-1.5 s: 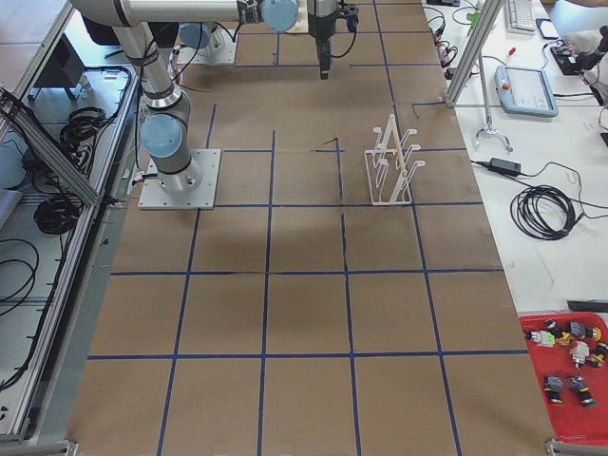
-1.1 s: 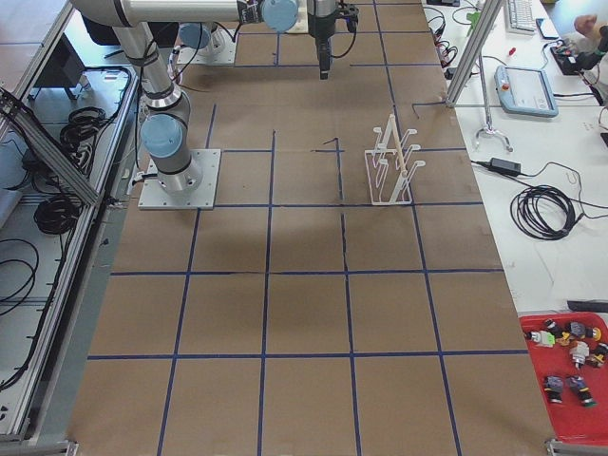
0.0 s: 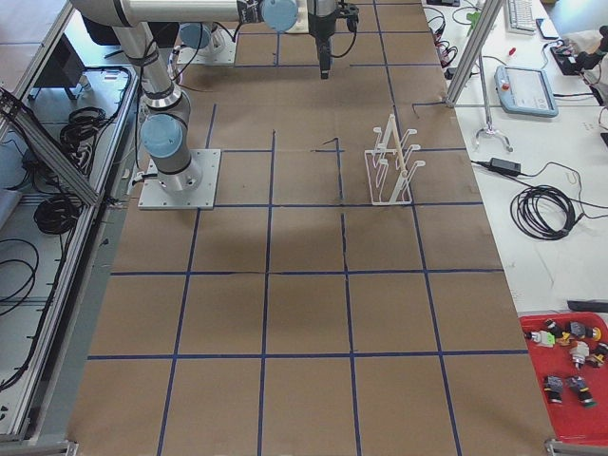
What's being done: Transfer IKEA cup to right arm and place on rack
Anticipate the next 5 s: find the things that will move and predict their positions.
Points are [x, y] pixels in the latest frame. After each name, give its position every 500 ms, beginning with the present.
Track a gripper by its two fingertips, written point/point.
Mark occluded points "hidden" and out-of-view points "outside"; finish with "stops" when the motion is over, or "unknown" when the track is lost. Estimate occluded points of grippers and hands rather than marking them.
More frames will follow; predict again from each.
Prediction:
robot's left gripper: outside outside outside outside [329, 3]/[328, 14] [325, 12]/[324, 22] [323, 14]/[324, 23] [325, 16]/[325, 22] [327, 14]/[327, 14] outside outside
robot's right gripper: [322, 61]/[325, 78] [322, 61]/[325, 78] [323, 60]/[326, 78] [327, 59]/[330, 77] [333, 58]/[336, 76] [336, 57]/[339, 75] [351, 53]/[355, 72] [360, 48]/[359, 71] [366, 32]/[360, 60] [367, 5]/[358, 35] outside/[357, 23]

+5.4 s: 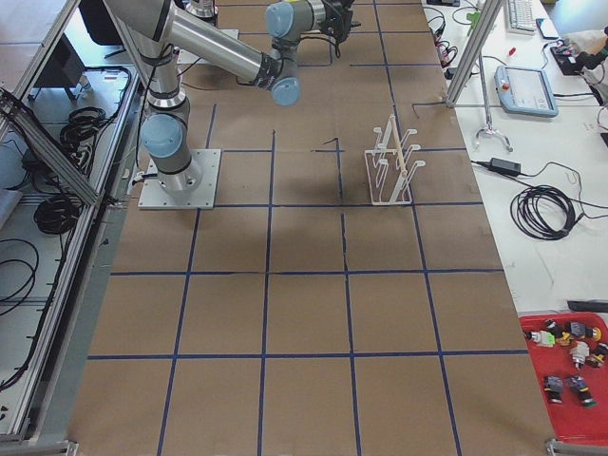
robot's left gripper: outside outside [364, 18]/[364, 18] [349, 23]/[348, 23] [347, 23]/[347, 23] [347, 22]/[347, 22] [347, 22]/[347, 22] [347, 22]/[347, 22] [349, 21]/[349, 21] [355, 18]/[342, 17] [360, 6]/[347, 5]
robot's right gripper: outside/[361, 23] [371, 2]/[363, 30] [371, 9]/[362, 37] [373, 24]/[360, 48] [368, 27]/[352, 49] [366, 24]/[349, 44] [370, 20]/[353, 39] [369, 21]/[355, 37] [368, 22]/[356, 36] [368, 21]/[356, 36] [379, 28]/[367, 44]

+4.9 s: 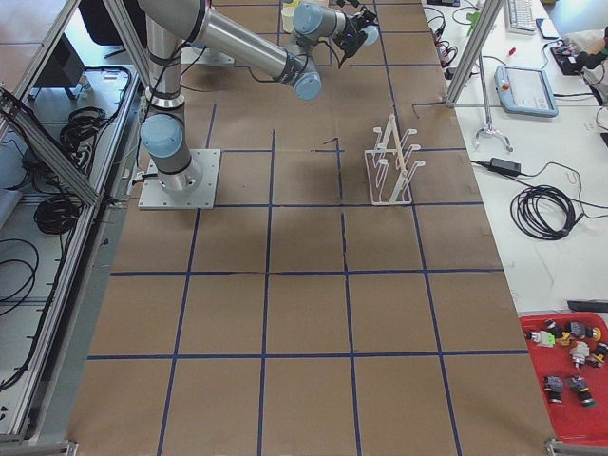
light blue cup: [369, 35] [392, 41] [414, 51] [429, 73] [436, 91] [430, 105] [425, 116] [418, 125] [411, 133] [409, 137] [409, 139]
robot's left gripper: [359, 7]/[346, 6] outside outside/[381, 1] outside/[361, 3] outside outside outside outside outside/[292, 10] [293, 12]/[292, 23] [293, 16]/[292, 26]
robot's right gripper: [377, 27]/[365, 43] [398, 29]/[389, 49] [423, 47]/[419, 68] [437, 67]/[436, 86] [446, 88]/[448, 104] [440, 103]/[442, 118] [430, 111]/[432, 126] [425, 114]/[426, 129] [421, 116]/[423, 131] [420, 112]/[421, 133] [424, 98]/[426, 120]

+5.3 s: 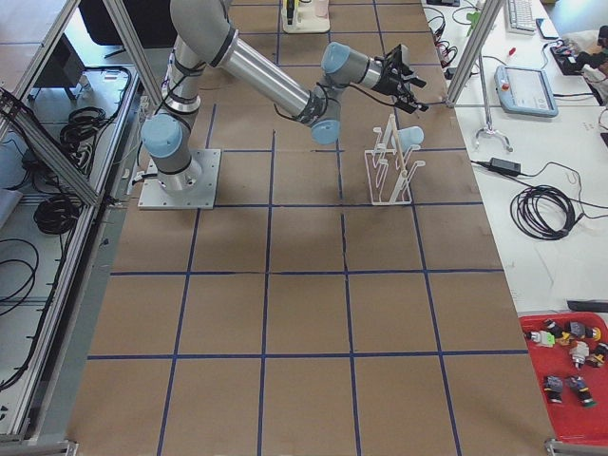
white cup: [290, 18] [292, 12] [294, 9] hidden hidden hidden [366, 1] [365, 5] [363, 10] [362, 15] [361, 20]
robot's left gripper: [292, 17]/[292, 26] [294, 19]/[294, 20] outside outside outside outside outside [354, 3]/[354, 4] [351, 16]/[351, 16] stops
robot's right gripper: [426, 86]/[428, 108] [417, 58]/[418, 82] [399, 33]/[395, 63] [378, 16]/[370, 46] [369, 9]/[358, 37] [366, 12]/[355, 40] [365, 14]/[353, 41] [357, 12]/[346, 38] [352, 13]/[337, 36] [354, 17]/[339, 38] [363, 13]/[348, 34]

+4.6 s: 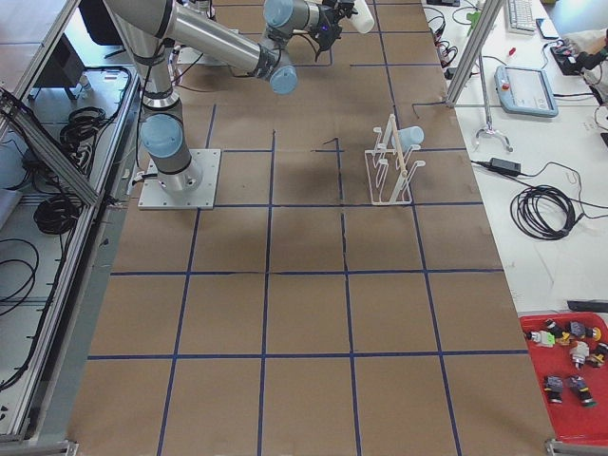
white cup: [361, 17] [361, 22] [361, 24] [362, 24] [362, 25] [362, 25] [363, 25] [369, 30] [390, 50] [411, 70] [425, 95]
robot's left gripper: [353, 17]/[352, 17] [351, 19]/[351, 19] [351, 19]/[351, 19] [351, 19]/[351, 19] [351, 18]/[351, 19] [353, 17]/[350, 18] [360, 11]/[342, 14] outside outside outside outside
robot's right gripper: [357, 15]/[341, 37] [366, 12]/[350, 34] [371, 16]/[355, 37] [375, 16]/[360, 36] [374, 19]/[362, 34] [373, 19]/[362, 33] [373, 19]/[362, 33] [379, 22]/[368, 37] [403, 34]/[394, 52] [421, 60]/[417, 81] [441, 84]/[441, 104]

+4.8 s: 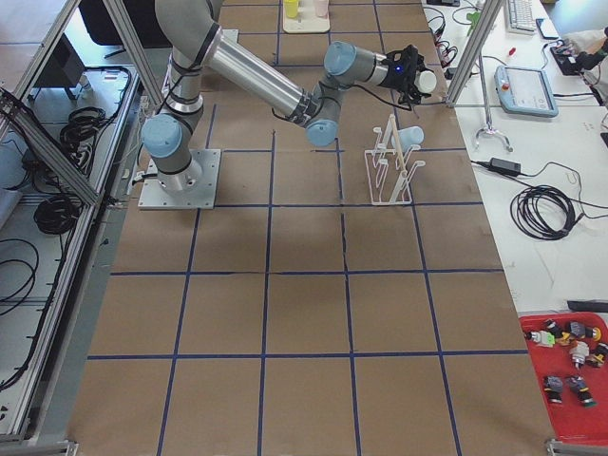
white cup: [424, 83] [428, 114] [432, 146] [431, 152] [428, 156] [423, 162] [418, 168] stops
robot's right gripper: [433, 75]/[431, 96] [447, 103]/[450, 121] [445, 138]/[449, 153] [443, 145]/[446, 160] [442, 146]/[446, 161] [437, 150]/[441, 164] [433, 144]/[438, 165] [440, 127]/[445, 148] [429, 104]/[436, 124] [401, 82]/[407, 102] [351, 67]/[351, 88]

